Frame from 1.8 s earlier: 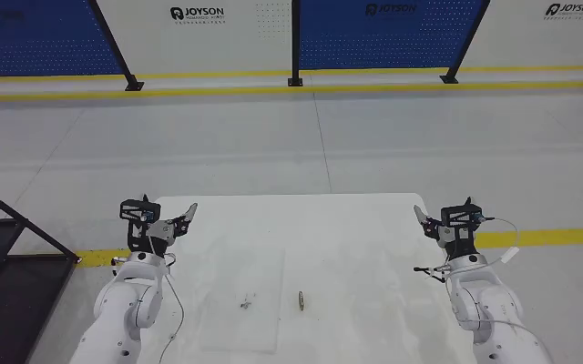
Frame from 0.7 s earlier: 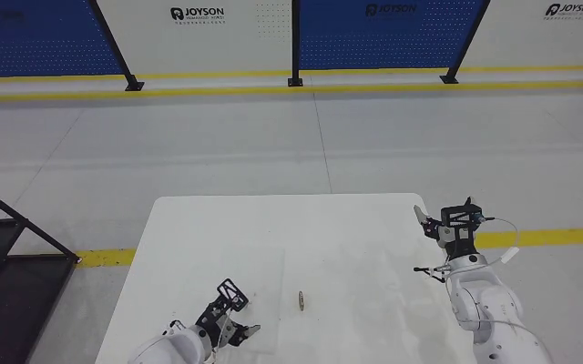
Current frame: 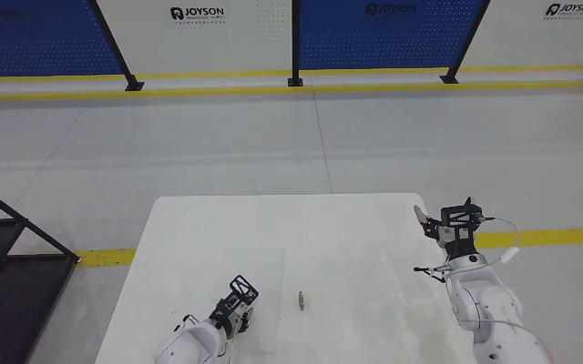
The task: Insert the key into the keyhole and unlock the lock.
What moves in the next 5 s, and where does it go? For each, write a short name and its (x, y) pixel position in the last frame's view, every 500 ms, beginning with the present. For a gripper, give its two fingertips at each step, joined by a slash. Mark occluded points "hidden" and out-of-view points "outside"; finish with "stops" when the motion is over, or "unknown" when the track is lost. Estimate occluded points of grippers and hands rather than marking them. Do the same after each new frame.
silver key: hidden hidden hidden hidden hidden (252, 287) (243, 282) (238, 279) stops
brass padlock: (302, 300) (302, 300) (302, 300) (302, 300) (302, 300) (302, 300) (302, 300) (302, 300) (302, 300) (300, 295) (315, 271)
robot's left gripper: (237, 295)/(255, 313) (242, 294)/(254, 306) (245, 297)/(250, 302) (246, 300)/(247, 300) (249, 290)/(249, 291) (254, 282)/(255, 283) (237, 276)/(237, 276) stops
robot's right gripper: (412, 207)/(471, 200) (412, 207)/(471, 200) (412, 207)/(471, 200) (412, 207)/(471, 200) (412, 207)/(471, 200) (412, 208)/(470, 201) (331, 286)/(370, 251) (291, 327)/(324, 284) (288, 311)/(312, 287) (296, 298)/(298, 296) (317, 254)/(318, 253)

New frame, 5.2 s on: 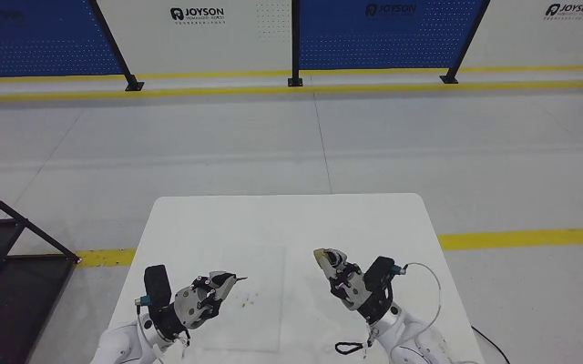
silver key: (238, 279) (238, 274) (248, 272) (263, 271) (269, 269) (270, 267) (271, 267) (272, 267) stops
brass padlock: (325, 258) (326, 251) (320, 250) (311, 254) (303, 257) (296, 259) (290, 262) stops
robot's left gripper: (237, 276)/(237, 276) (239, 275)/(239, 276) (238, 267)/(238, 267) (249, 266)/(249, 267) (263, 263)/(263, 264) (262, 261)/(261, 262) (262, 259)/(262, 260) (264, 260)/(264, 260) (264, 252)/(261, 276) (264, 257)/(262, 276) (267, 262)/(266, 271)
robot's right gripper: (321, 254)/(322, 253) (325, 248)/(326, 247) (312, 247)/(312, 246) (310, 247)/(310, 247) (296, 255)/(297, 254) (292, 255)/(293, 254) (286, 258)/(286, 258) (280, 263)/(280, 262) (281, 262)/(282, 261) stops

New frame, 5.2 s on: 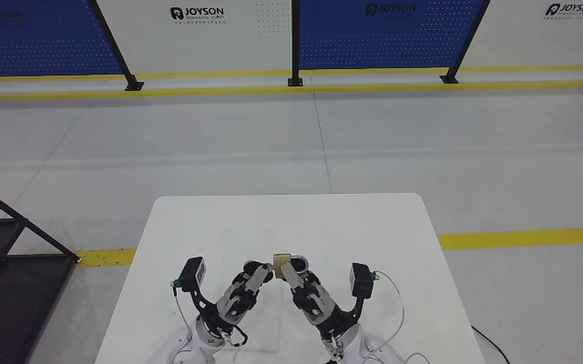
silver key: (276, 268) (277, 268) (277, 271) (277, 274) (275, 274) (273, 273) hidden hidden hidden (249, 300) (248, 302)
brass padlock: (288, 265) (287, 265) (288, 265) (288, 266) (287, 266) (287, 266) (278, 276) (263, 292) hidden (251, 288) (250, 289)
robot's left gripper: (267, 264)/(266, 268) (270, 269)/(270, 269) (274, 273)/(274, 273) (276, 277)/(277, 278) (272, 279)/(272, 280) (273, 276)/(273, 277) (242, 257)/(264, 299) (168, 255)/(189, 302) stops
robot's right gripper: (283, 261)/(283, 260) (281, 263)/(281, 262) (282, 263)/(283, 262) (284, 262)/(284, 261) (282, 263)/(282, 262) (280, 265)/(280, 264) (291, 249)/(291, 248) (256, 292)/(257, 292) (244, 316)/(259, 298) (253, 319)/(287, 278) (307, 334)/(333, 273)

